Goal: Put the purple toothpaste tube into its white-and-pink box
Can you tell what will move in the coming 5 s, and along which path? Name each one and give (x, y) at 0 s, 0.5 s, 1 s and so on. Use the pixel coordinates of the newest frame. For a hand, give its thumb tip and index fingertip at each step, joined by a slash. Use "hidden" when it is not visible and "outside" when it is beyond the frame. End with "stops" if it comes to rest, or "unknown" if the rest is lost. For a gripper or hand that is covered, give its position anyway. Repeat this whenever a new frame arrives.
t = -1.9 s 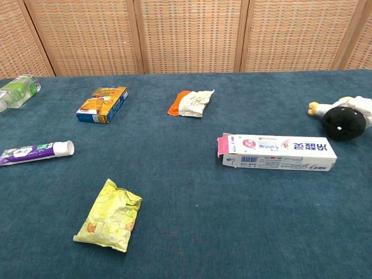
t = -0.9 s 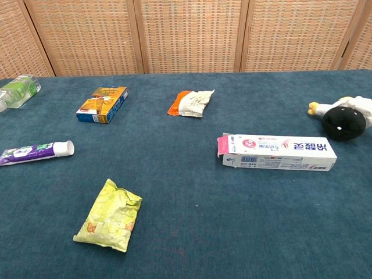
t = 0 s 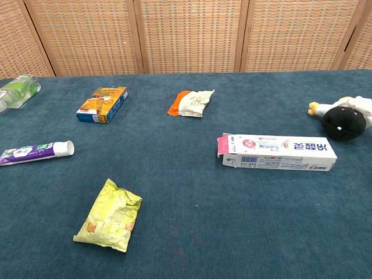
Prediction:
purple toothpaste tube: (36, 153) (36, 153) (36, 153) (36, 153) (36, 153) (35, 154) (41, 140) (30, 95) (22, 70) (20, 76) (20, 81)
left robot hand: outside (0, 137)/(3, 109) (2, 150)/(14, 124) (12, 159)/(26, 137) (18, 163)/(34, 143) (23, 165)/(32, 146) (37, 150)/(35, 134) (25, 108)/(23, 89) (20, 84)/(14, 62) (17, 89)/(12, 68) (17, 94)/(13, 74)
right robot hand: outside outside outside outside outside outside outside outside (350, 155)/(323, 86) (279, 168)/(258, 116) (272, 173)/(256, 130)

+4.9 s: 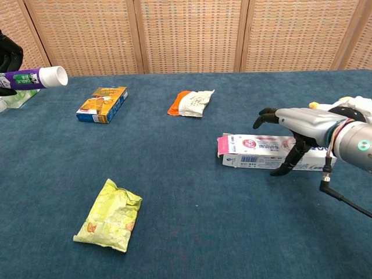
purple toothpaste tube: (19, 80) (23, 87) (24, 84) (27, 81) (35, 79) (38, 76) (44, 60) (59, 61) (75, 67) (78, 76) (77, 81)
white-and-pink toothpaste box: (278, 152) (278, 152) (282, 151) (285, 140) (284, 99) (285, 102) (267, 114) (239, 116) (214, 115) (214, 114) (216, 112)
left robot hand: (16, 93)/(12, 73) (20, 99)/(17, 78) (22, 97)/(17, 76) (25, 94)/(20, 73) (33, 93)/(29, 70) (30, 88)/(33, 64) (34, 69)/(36, 47) (49, 69)/(52, 48) (64, 76)/(67, 55) (67, 84)/(71, 64) (66, 88)/(70, 68)
right robot hand: (271, 174)/(254, 128) (276, 170)/(264, 137) (276, 165)/(271, 134) (276, 151)/(276, 122) (274, 112)/(276, 78) (275, 116)/(276, 80) (259, 129)/(261, 93) (234, 133)/(235, 96) (209, 130)/(211, 94) (208, 128)/(212, 94) (209, 126)/(214, 92)

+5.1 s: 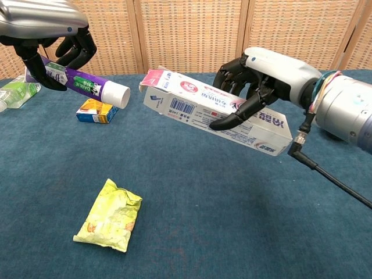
purple toothpaste tube: (77, 81) (74, 85) (84, 88) (94, 87) (100, 84) (106, 87) (113, 90) (120, 94) (123, 91) (124, 81) (126, 73)
white-and-pink toothpaste box: (216, 112) (219, 113) (216, 115) (214, 117) (212, 118) (208, 119) (202, 121) (194, 123) (188, 124) (183, 125) (179, 125)
left robot hand: (66, 89)/(69, 69) (64, 92)/(67, 73) (74, 95)/(77, 76) (84, 95)/(87, 75) (90, 93)/(92, 72) (97, 96)/(99, 75) (105, 99)/(108, 78) (112, 103)/(119, 79) (113, 98)/(123, 74) (117, 89)/(127, 65) (118, 81)/(126, 60)
right robot hand: (210, 126)/(214, 91) (212, 128)/(216, 93) (210, 130)/(214, 94) (208, 132)/(212, 96) (205, 136)/(209, 100) (201, 137)/(205, 101) (195, 138)/(200, 101) (187, 140)/(192, 103) (181, 142)/(187, 105) (177, 145)/(184, 107) (173, 145)/(180, 106)

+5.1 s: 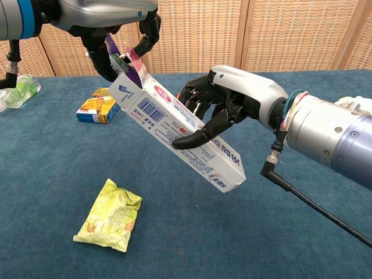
purple toothpaste tube: (127, 71) (127, 64) (134, 57) (145, 57) hidden hidden hidden hidden hidden hidden hidden
white-and-pink toothpaste box: (178, 124) (178, 121) (181, 113) (188, 109) (208, 98) (266, 110) (318, 125) (354, 146) (368, 168) (369, 180) (366, 177)
left robot hand: (118, 80)/(126, 60) (119, 73)/(124, 52) (121, 65)/(135, 32) (124, 63)/(148, 0) (106, 27)/(122, 0) (65, 54)/(93, 0) (27, 78)/(69, 1) (6, 98)/(52, 13) (0, 108)/(46, 24) (0, 110)/(44, 27) (0, 119)/(16, 39)
right robot hand: (173, 145)/(180, 106) (173, 142)/(180, 105) (175, 134)/(184, 95) (182, 129)/(191, 92) (201, 110)/(212, 78) (260, 128)/(261, 90) (315, 143)/(312, 106) (357, 165)/(350, 130) (371, 188)/(363, 147) (371, 196)/(353, 130) (371, 151)/(368, 75)

